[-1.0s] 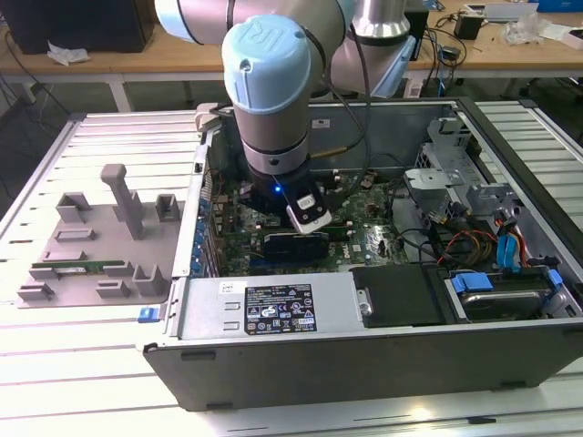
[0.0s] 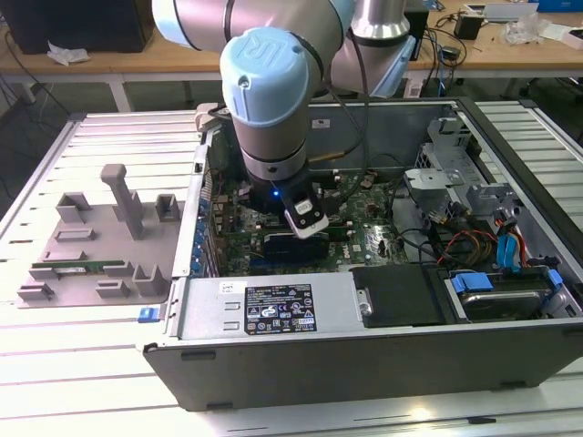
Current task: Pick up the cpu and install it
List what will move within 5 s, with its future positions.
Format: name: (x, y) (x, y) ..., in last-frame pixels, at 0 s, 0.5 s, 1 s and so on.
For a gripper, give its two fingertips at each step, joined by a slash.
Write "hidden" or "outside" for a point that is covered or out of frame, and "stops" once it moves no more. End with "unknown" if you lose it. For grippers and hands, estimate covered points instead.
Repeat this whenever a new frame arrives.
gripper: (285, 219)/(285, 219) (283, 218)/(282, 218) (282, 218)/(282, 218) (282, 217)/(282, 217) (283, 214)/(283, 214) (283, 211)/(283, 211) (285, 216)/(284, 216) (289, 220)/(289, 220) (296, 221)/(295, 221) (297, 212)/(296, 212) (302, 207)/(302, 207)

